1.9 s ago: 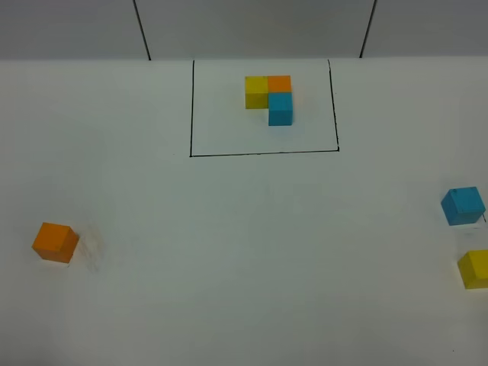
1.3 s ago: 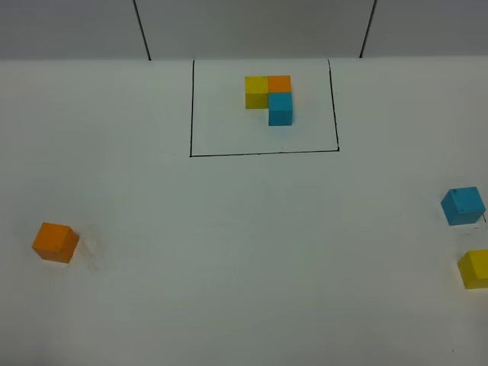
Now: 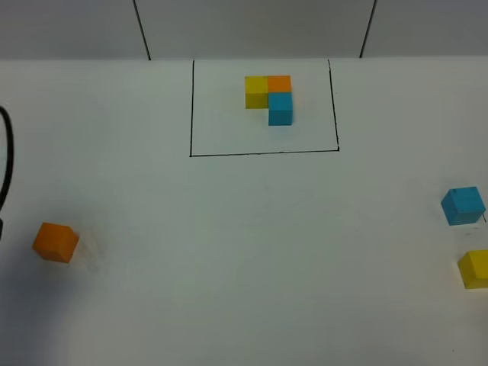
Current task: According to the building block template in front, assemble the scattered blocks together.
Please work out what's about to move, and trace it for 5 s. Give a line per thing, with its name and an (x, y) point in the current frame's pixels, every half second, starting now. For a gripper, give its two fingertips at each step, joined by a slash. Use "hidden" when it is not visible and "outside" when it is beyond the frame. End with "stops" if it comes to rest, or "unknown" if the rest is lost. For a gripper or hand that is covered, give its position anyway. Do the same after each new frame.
orange cube: (56, 242) (56, 242) (56, 242) (56, 242) (44, 240) (127, 202) (239, 185) (280, 199) (281, 212) (282, 218) (282, 218)
left gripper: outside (31, 230)/(0, 224) (69, 232)/(13, 225) (75, 245)/(17, 238) (60, 245)/(21, 237) (133, 213)/(119, 194) (240, 197)/(237, 174) (281, 211)/(280, 188) (282, 225)/(281, 202) (284, 231)/(283, 208) (306, 213)/(293, 200)

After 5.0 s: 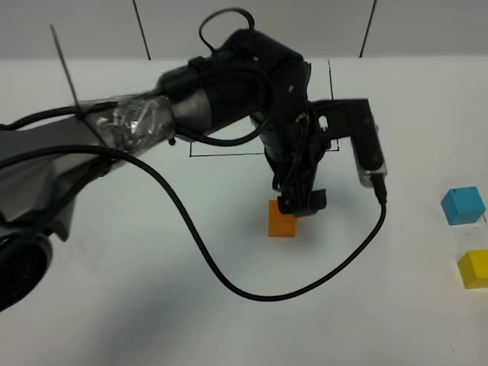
left gripper: (308, 211)/(294, 200) (239, 122)/(200, 137) outside outside outside outside outside outside outside outside outside

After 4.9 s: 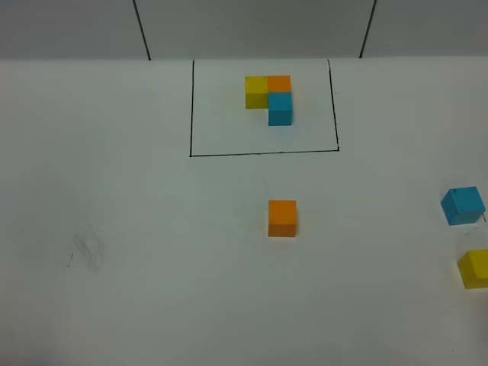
blue cube: (463, 206) (463, 206) (463, 206) (463, 206) (464, 205) (464, 183) hidden hidden (292, 258) (284, 262) hidden
right gripper: outside (484, 203)/(486, 198) (461, 202)/(486, 197) (449, 207)/(486, 202) (449, 215)/(485, 210) (449, 192)/(482, 189) (362, 234)/(396, 232) (298, 261)/(332, 261) (276, 267)/(309, 267) (268, 271)/(301, 271) (265, 264)/(298, 264)

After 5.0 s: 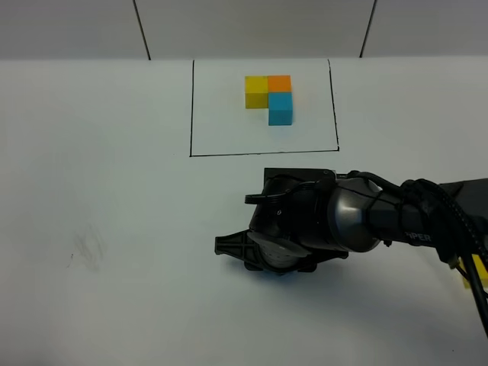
right gripper: (265, 263)/(297, 263) (264, 257)/(297, 257) (264, 255)/(297, 255) (265, 253)/(298, 253) (265, 252)/(298, 252) (250, 255)/(314, 253) (289, 217)/(321, 191) (465, 125)/(477, 116) outside outside outside

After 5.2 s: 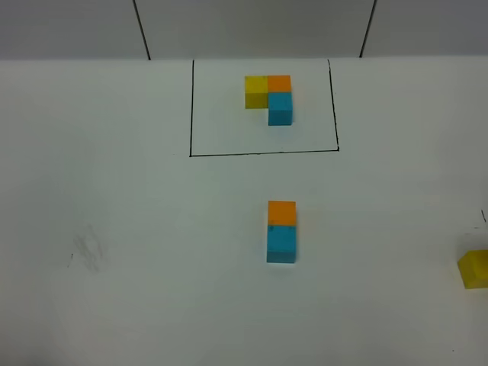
yellow cube: (479, 269) (480, 269) (482, 269) (466, 258) (380, 199) (325, 184) (290, 198) (256, 212) (250, 216) (255, 219) (258, 220)
right gripper: outside outside outside (455, 264)/(471, 258) (376, 210)/(386, 193) (324, 197)/(330, 174) (290, 211)/(293, 188) (255, 224)/(257, 202) (250, 229)/(250, 206) (254, 231)/(255, 208) (257, 232)/(258, 207)

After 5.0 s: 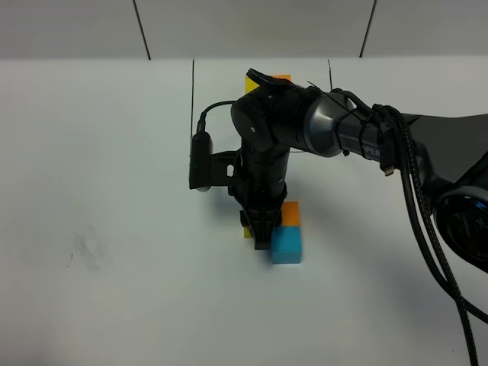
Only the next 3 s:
right gripper: (257, 231)/(258, 208) (258, 239)/(258, 199) (381, 124)/(358, 103) outside outside outside outside

